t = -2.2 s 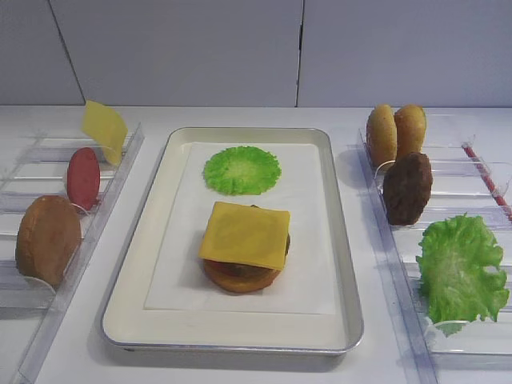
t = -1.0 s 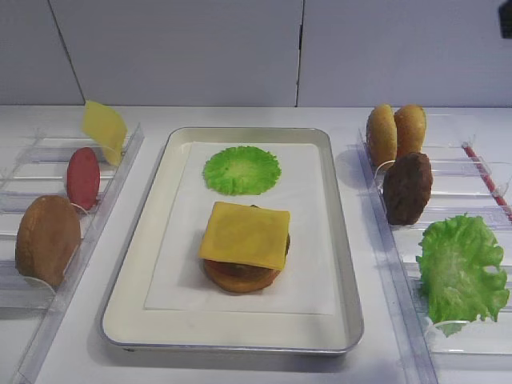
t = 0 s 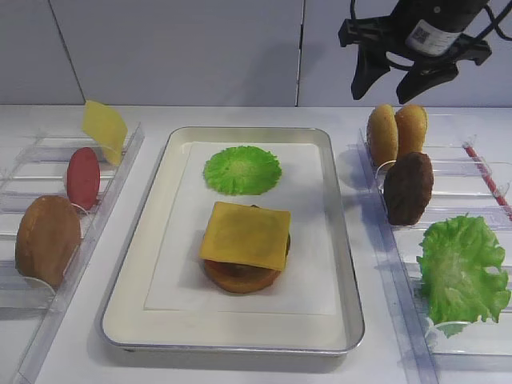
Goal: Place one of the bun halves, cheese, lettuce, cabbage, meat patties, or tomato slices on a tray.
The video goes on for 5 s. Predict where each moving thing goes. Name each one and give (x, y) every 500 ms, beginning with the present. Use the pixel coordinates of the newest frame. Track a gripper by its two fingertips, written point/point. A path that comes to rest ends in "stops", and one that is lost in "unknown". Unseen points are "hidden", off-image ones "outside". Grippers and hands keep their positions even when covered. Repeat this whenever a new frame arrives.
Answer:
sesame bun half: (382, 136) (382, 136) (382, 136) (382, 136) (382, 136) (381, 135) (376, 130) (371, 126) (361, 123) (348, 106) (355, 94)
golden bun half: (409, 134) (409, 134) (409, 134) (409, 134) (409, 135) (409, 135) (406, 135) (402, 135) (394, 136) (385, 138) (385, 138)
robot's right gripper: (361, 97)/(396, 100) (361, 99)/(395, 102) (361, 113)/(394, 115) (363, 118)/(392, 119) (369, 118)/(393, 118) (367, 126)/(388, 126) (368, 119)/(387, 119) (360, 110)/(380, 111) (344, 107)/(362, 110) (325, 99)/(342, 105) (347, 57)/(367, 64)

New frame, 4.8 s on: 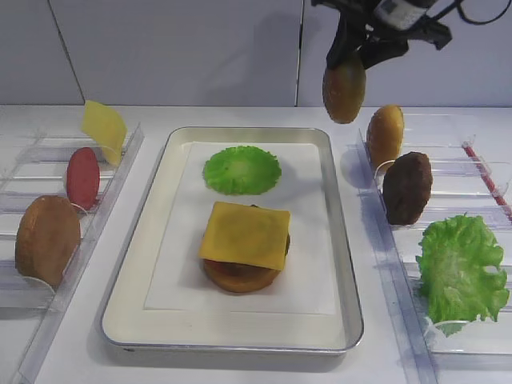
sesame bun half: (344, 88) (365, 103) (343, 167) (318, 201) (290, 216) (265, 213) (242, 205) (238, 207) (239, 215) (240, 217) (242, 221)
robot's right gripper: (334, 64)/(352, 70) (354, 73)/(375, 81) (351, 137)/(370, 149) (311, 128)/(321, 148) (284, 177)/(293, 195) (275, 164)/(283, 183) (245, 168)/(254, 185) (242, 179)/(251, 195) (242, 182)/(251, 199) (242, 183)/(252, 199) (245, 190)/(257, 207)

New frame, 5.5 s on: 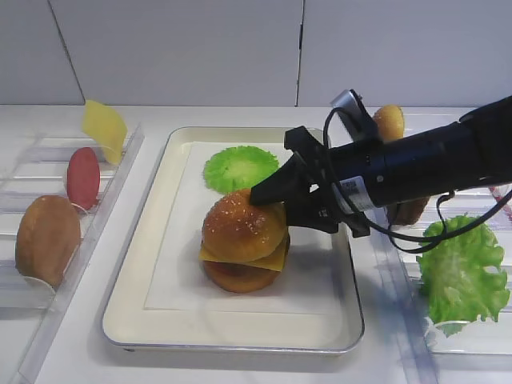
robot's right gripper: (252, 198)/(267, 216) (251, 196)/(270, 213) (264, 203)/(287, 216) (271, 171)/(295, 183) (364, 106)/(395, 105) (460, 29)/(502, 25) outside outside outside outside outside

